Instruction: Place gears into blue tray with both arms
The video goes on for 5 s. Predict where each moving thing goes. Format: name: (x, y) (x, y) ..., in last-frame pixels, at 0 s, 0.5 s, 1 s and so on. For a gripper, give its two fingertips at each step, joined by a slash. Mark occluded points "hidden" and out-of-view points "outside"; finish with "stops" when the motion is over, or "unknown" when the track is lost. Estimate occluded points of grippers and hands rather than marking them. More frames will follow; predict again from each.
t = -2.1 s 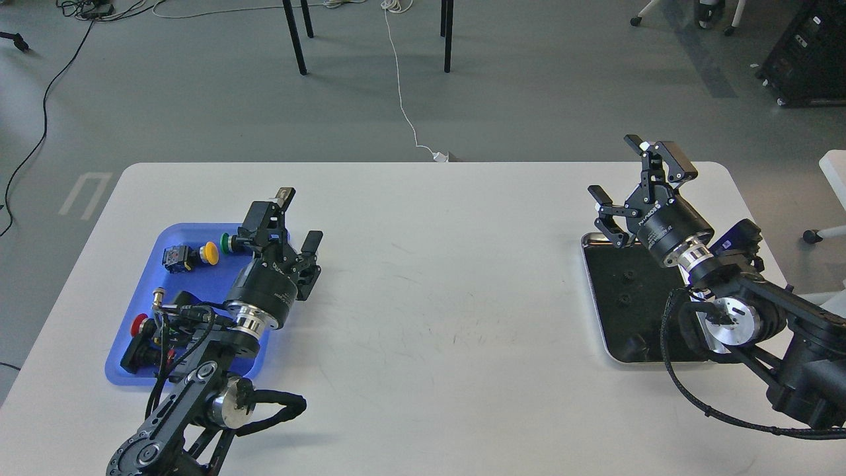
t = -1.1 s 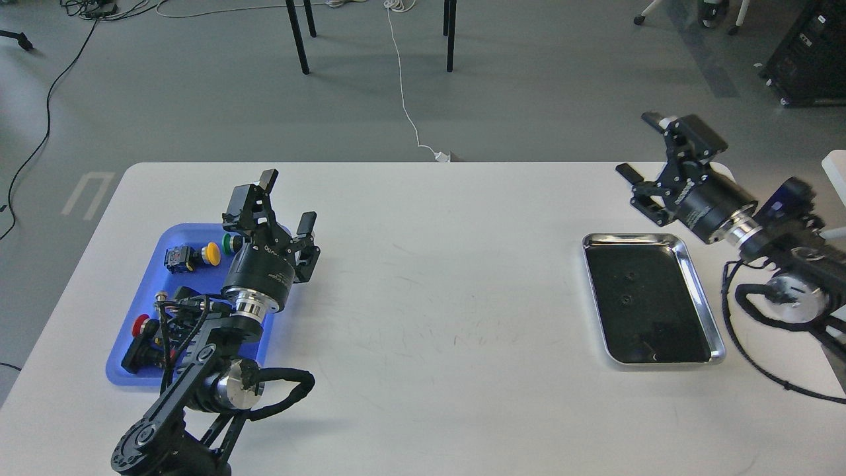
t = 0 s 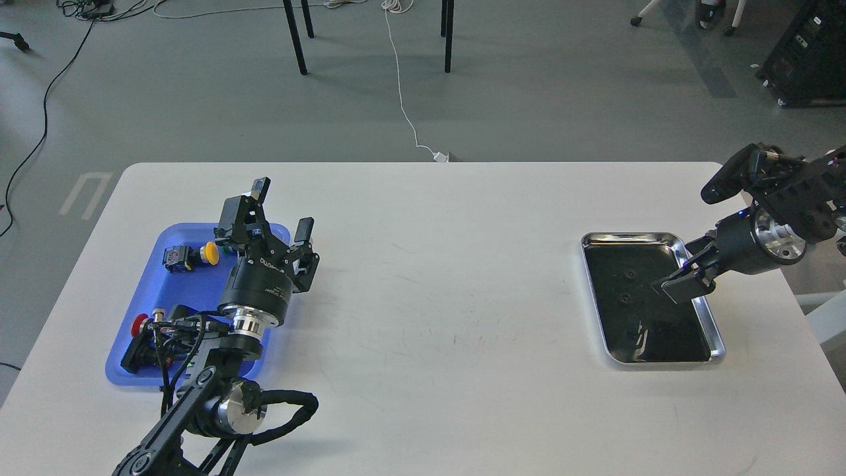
small black gear: (627, 299) (627, 299) (627, 299) (627, 299) (627, 299) (627, 299) (622, 279) (603, 243) (502, 226) (429, 256) (423, 279)
robot's left gripper: (263, 182)/(306, 217) (260, 184)/(303, 219) (261, 184)/(305, 219) (261, 184)/(305, 219) (261, 181)/(305, 216) (261, 181)/(305, 216) (260, 180)/(305, 215) (261, 180)/(306, 215) (261, 187)/(306, 222) (250, 186)/(297, 220) (232, 182)/(280, 216)
robot's right gripper: (663, 286)/(690, 256) (642, 293)/(663, 268) (629, 310)/(649, 288) (619, 306)/(635, 288) (620, 309)/(635, 291) (626, 304)/(631, 298) (626, 300)/(631, 294) (599, 243)/(605, 238) (497, 228)/(502, 221) (423, 260)/(428, 253) (424, 282)/(429, 274)

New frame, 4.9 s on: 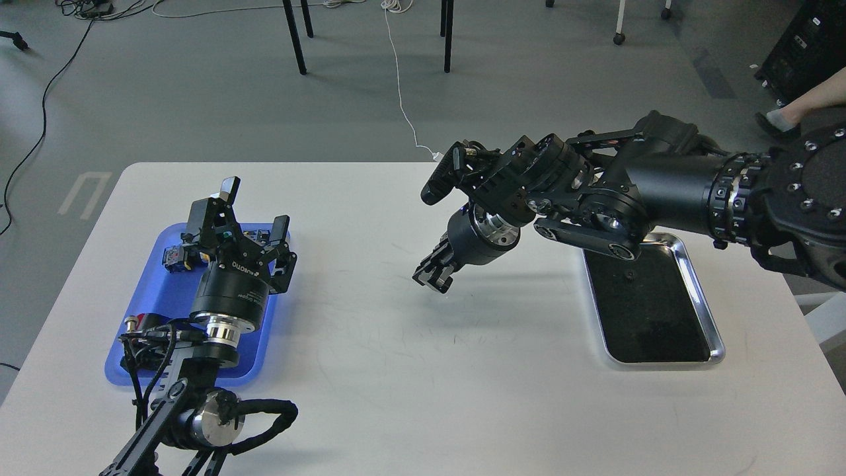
small black gear: (422, 278) (436, 291) (442, 307) (445, 312) stops
robot's left gripper: (232, 182)/(281, 216) (228, 186)/(278, 219) (227, 188)/(277, 220) (225, 189)/(275, 222) (225, 188)/(275, 221) (231, 188)/(281, 221) (232, 188)/(282, 221) (233, 187)/(282, 220) (232, 181)/(279, 216) (298, 143)/(322, 177) (450, 261)/(421, 229)
robot's right gripper: (422, 280)/(427, 272) (434, 293)/(439, 286) (441, 309)/(445, 301) (440, 322)/(453, 297) (389, 286)/(419, 252) (429, 90)/(458, 112) (628, 41)/(599, 95) (682, 98)/(632, 145) (710, 122)/(652, 163) (706, 140)/(650, 180) (714, 162)/(657, 199)

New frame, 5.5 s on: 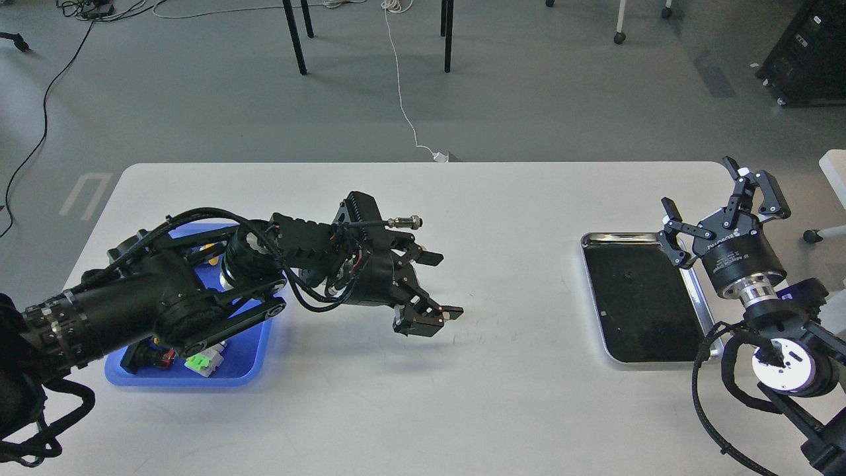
small black gear: (448, 312) (448, 312) (448, 312) (448, 312) (424, 292) (329, 260) (214, 288) (197, 296) (196, 299) (196, 299) hidden
robot's left gripper: (459, 310)/(440, 263) (474, 324)/(456, 285) (459, 329)/(444, 298) (448, 317)/(445, 311) (460, 306)/(457, 301) (309, 245)/(305, 239) (215, 294)/(210, 287) (203, 306)/(186, 284) (216, 268)/(186, 232) (351, 172)/(323, 165) (322, 160)/(324, 189)
robot's right gripper: (726, 159)/(669, 196) (734, 160)/(676, 197) (733, 162)/(675, 199) (732, 168)/(675, 205) (733, 169)/(677, 206) (725, 172)/(670, 209) (719, 175)/(664, 212) (719, 174)/(665, 211) (725, 172)/(670, 209) stops

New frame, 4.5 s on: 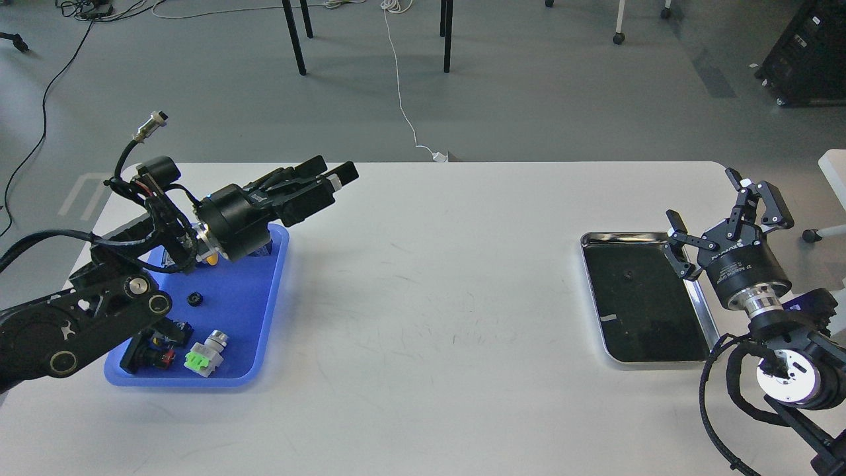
robot's left gripper: (351, 169)/(323, 164) (321, 157)/(324, 187) (269, 126)/(305, 168) (283, 144)/(323, 186) (292, 149)/(332, 191) (298, 153)/(338, 195) stops
robot's right gripper: (729, 171)/(674, 208) (729, 171)/(674, 209) (728, 173)/(673, 211) (722, 177)/(667, 214) (717, 167)/(667, 207) (638, 141)/(646, 173) (649, 246)/(689, 223) (618, 272)/(649, 245) (622, 276)/(645, 256) (614, 283)/(634, 264) (621, 281)/(629, 274)

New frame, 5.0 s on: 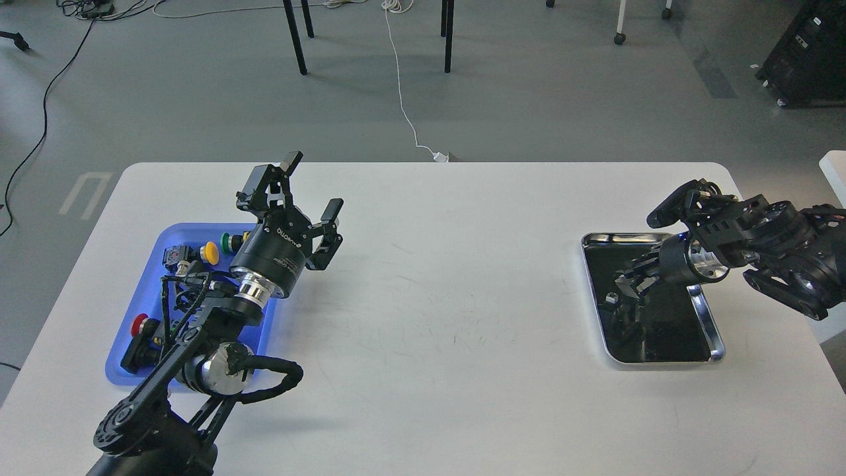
small black gear: (625, 276) (616, 261) (537, 242) (449, 282) (433, 307) stops
robot's left gripper: (296, 157)/(336, 199) (296, 157)/(336, 198) (291, 151)/(332, 193) (282, 158)/(324, 199) (281, 160)/(323, 201) (279, 164)/(322, 205) (270, 164)/(313, 204) (272, 164)/(316, 204) (253, 148)/(299, 188) (249, 128)/(298, 168) (251, 126)/(302, 167)
robot's right gripper: (622, 281)/(630, 274) (623, 263)/(631, 256) (530, 241)/(537, 234) (443, 288)/(449, 280) (428, 315)/(437, 302) (405, 291)/(434, 261) (490, 145)/(514, 165) (649, 114)/(621, 164) (688, 133)/(642, 178) (674, 155)/(629, 199) (674, 158)/(628, 201)

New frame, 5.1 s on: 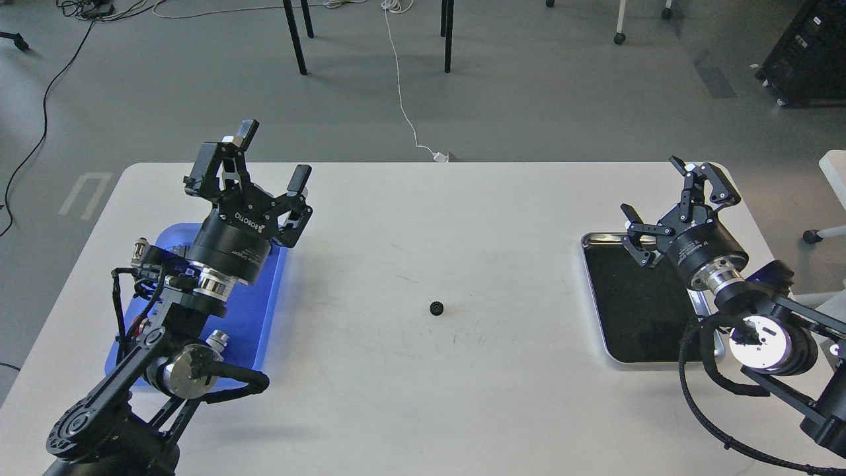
small black gear: (436, 308) (436, 308) (436, 308) (436, 308) (436, 308) (436, 308) (436, 308) (437, 308) (429, 301) (364, 266) (264, 259)
robot's left gripper: (252, 125)/(303, 166) (302, 122)/(338, 164) (479, 201)/(455, 198) (471, 287)/(446, 248) (455, 320)/(434, 285) (450, 320)/(432, 286) (451, 333)/(436, 300) (448, 324)/(438, 303) (441, 313)/(438, 308) (374, 265)/(371, 258) (244, 276)/(239, 270)
robot's right gripper: (673, 159)/(627, 202) (669, 159)/(623, 202) (671, 157)/(625, 200) (671, 162)/(625, 204) (669, 165)/(624, 208) (669, 169)/(624, 212) (670, 174)/(625, 216) (670, 176)/(626, 218) (670, 176)/(625, 217) (669, 176)/(625, 217) (662, 178)/(617, 220)

